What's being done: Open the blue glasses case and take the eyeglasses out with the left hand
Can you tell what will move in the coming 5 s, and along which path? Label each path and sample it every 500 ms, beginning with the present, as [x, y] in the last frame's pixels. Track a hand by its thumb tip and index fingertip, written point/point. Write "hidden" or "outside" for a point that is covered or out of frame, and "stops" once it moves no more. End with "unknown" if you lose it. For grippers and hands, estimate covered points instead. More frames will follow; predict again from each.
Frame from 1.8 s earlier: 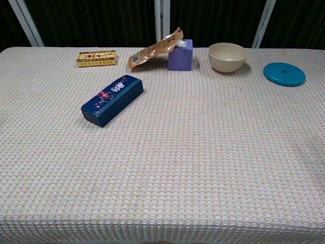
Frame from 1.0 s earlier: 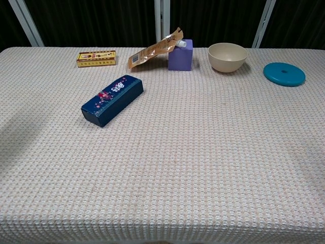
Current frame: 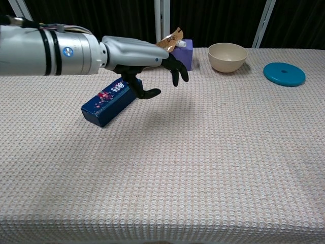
blue glasses case: [112, 100] [112, 100] [105, 99] [93, 106] [88, 108] [88, 108] [88, 108] [87, 105] [84, 101] [83, 97] [84, 96]
left robot hand: [160, 91]/[176, 86] [148, 90]/[153, 92] [107, 79]/[109, 81] [84, 87]/[87, 91] [85, 101]/[97, 87] [89, 109]/[104, 88] [88, 110]/[101, 93] [88, 103]/[96, 94] [85, 97]/[93, 89] [82, 79]/[89, 73] [87, 79]/[92, 78]

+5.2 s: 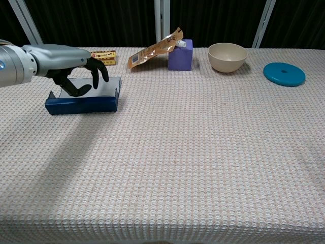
blue glasses case: [84, 96] [87, 98] [95, 105] [95, 112] [95, 112] [120, 114] [138, 120] [143, 123] [136, 125] [118, 124] [104, 115]
round wire-frame eyeglasses: hidden hidden [86, 115] [87, 118] [87, 118] [106, 115] [123, 116] [129, 117] [125, 116] [114, 110] [110, 103]
left robot hand: [91, 86]/[95, 88] [91, 104]/[96, 104] [81, 115]/[88, 115] [65, 102]/[79, 93] [54, 111]/[78, 74] [86, 101]/[112, 62] [117, 100]/[148, 59] [126, 120]/[162, 78] [105, 127]/[142, 88] [90, 111]/[123, 70] [95, 85]/[120, 44]

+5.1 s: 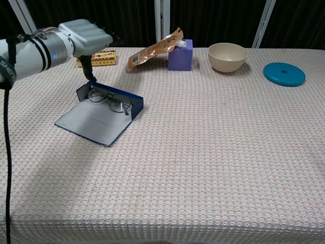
blue glasses case: [101, 113] [101, 113] [101, 113] [100, 114] [99, 114] [102, 109] [115, 94] [113, 85] [118, 90] [118, 95] [118, 95]
round wire-frame eyeglasses: [110, 101] [110, 101] [110, 101] [109, 101] [108, 101] [110, 94] [119, 79] [110, 81] [101, 116] stops
left robot hand: [96, 80]/[119, 39] [107, 96]/[133, 75] [110, 96]/[123, 87] [107, 94]/[116, 89] [107, 93]/[113, 89] [111, 86]/[116, 83] [120, 70]/[125, 66] [117, 61]/[122, 56] [122, 68]/[127, 58] [119, 79]/[127, 54] [105, 94]/[112, 86]

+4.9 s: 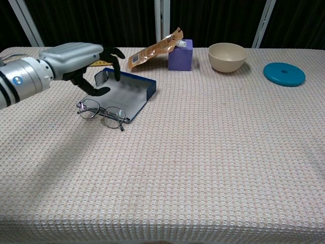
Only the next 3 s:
round wire-frame eyeglasses: [103, 114] [103, 114] [103, 114] [102, 113] [91, 113] [58, 124] [61, 137]
left robot hand: [110, 89]/[118, 80] [92, 109]/[98, 102] [99, 112]/[105, 105] [99, 117]/[101, 113] [87, 114]/[89, 112] [49, 116]/[53, 106] [33, 101]/[43, 49]

